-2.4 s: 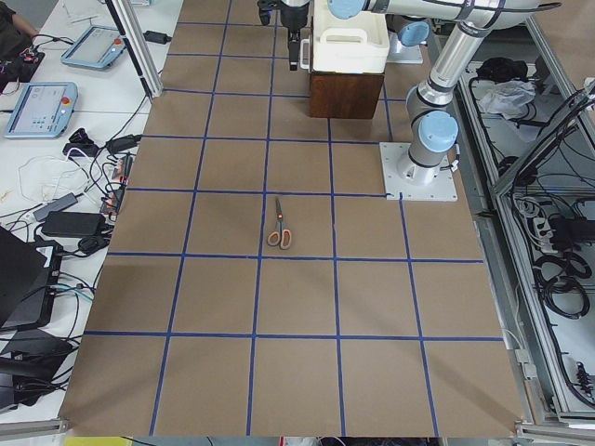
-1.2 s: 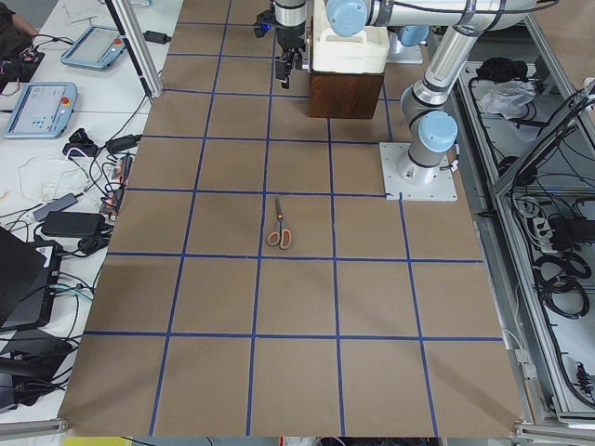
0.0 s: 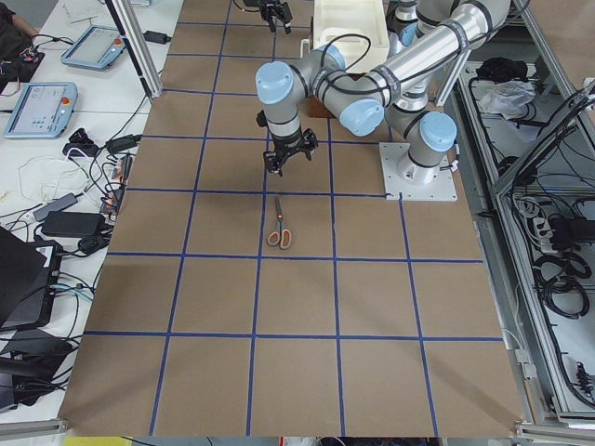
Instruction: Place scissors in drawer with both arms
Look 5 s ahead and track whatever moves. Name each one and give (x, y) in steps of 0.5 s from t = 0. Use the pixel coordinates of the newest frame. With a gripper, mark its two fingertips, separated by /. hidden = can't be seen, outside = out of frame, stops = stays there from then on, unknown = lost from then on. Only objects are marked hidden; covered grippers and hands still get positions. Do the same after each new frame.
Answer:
wooden drawer with white handle: (333, 59) (333, 59) (333, 59) (333, 59) (333, 59) (333, 59) (328, 59) (324, 59) (318, 60) (311, 60) (304, 60)
robot's left gripper: (280, 178)/(306, 164) (259, 205)/(287, 199) (256, 217)/(283, 215) (251, 222)/(278, 220) (249, 229)/(275, 227) (259, 225)/(283, 225) (268, 227)/(292, 226) (272, 228)/(295, 227) (276, 227)/(292, 227) (277, 226)/(287, 226) (275, 223)/(284, 223)
robot's right gripper: (290, 37)/(275, 36) (299, 43)/(280, 48) (305, 49)/(284, 56) (305, 54)/(287, 60) (307, 58)/(290, 65) (304, 62)/(288, 68) (301, 64)/(290, 68) (296, 63)/(287, 65) (291, 62)/(281, 64) (283, 64)/(273, 66) (276, 64)/(266, 66)

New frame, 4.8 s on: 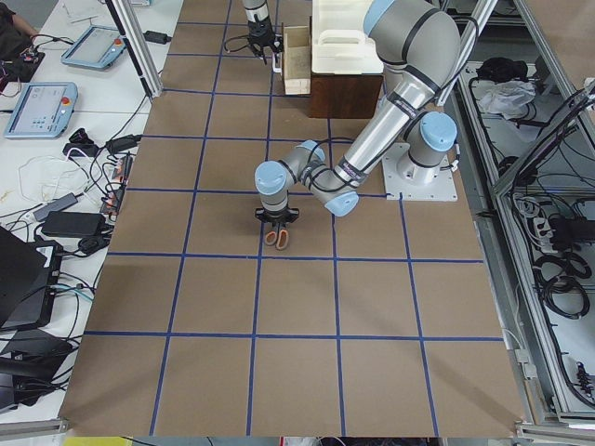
orange-handled scissors: (278, 226) (273, 219) (268, 212) (265, 197) (270, 155) (274, 113) (277, 98) (280, 84) (282, 73) (282, 66) (283, 61)
wooden drawer with white handle: (306, 60) (301, 61) (296, 61) (291, 62) (288, 62) stops
robot's left gripper: (276, 224)/(284, 224) (272, 221)/(281, 221) (265, 213)/(274, 214) (259, 192)/(268, 193) (263, 158)/(274, 159) (270, 118)/(280, 119) (273, 99)/(283, 101) (275, 86)/(285, 86) (281, 75)/(290, 74) (279, 65)/(288, 64) (279, 63)/(287, 61)
robot's right gripper: (278, 64)/(268, 66) (271, 63)/(262, 65) (266, 63)/(256, 64) (261, 64)/(251, 65) (258, 64)/(248, 65) (255, 66)/(245, 66) (256, 64)/(243, 64) (254, 34)/(234, 30) (270, 6)/outside outside outside

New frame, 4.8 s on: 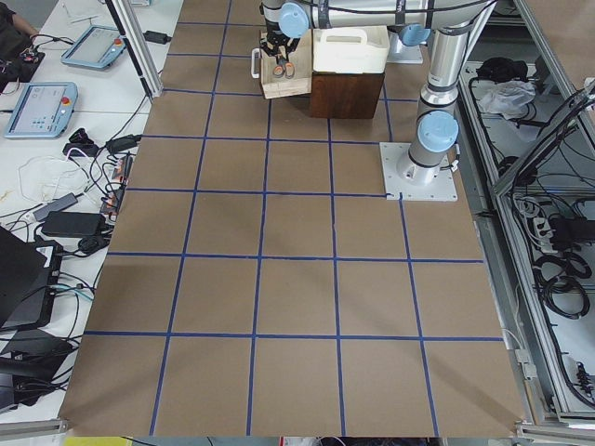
orange-handled scissors: (283, 61) (285, 61) (287, 61) (289, 62) (290, 62) (292, 63) (294, 64) (293, 66) stops
robot's left gripper: (279, 64)/(287, 62) (282, 62)/(289, 61) (283, 64)/(291, 62) (285, 64)/(293, 62) (289, 65)/(296, 64) (291, 66)/(298, 64) (291, 66)/(300, 63) (284, 61)/(304, 56) (267, 50)/(290, 46) (256, 48)/(280, 40) (263, 71)/(278, 54)

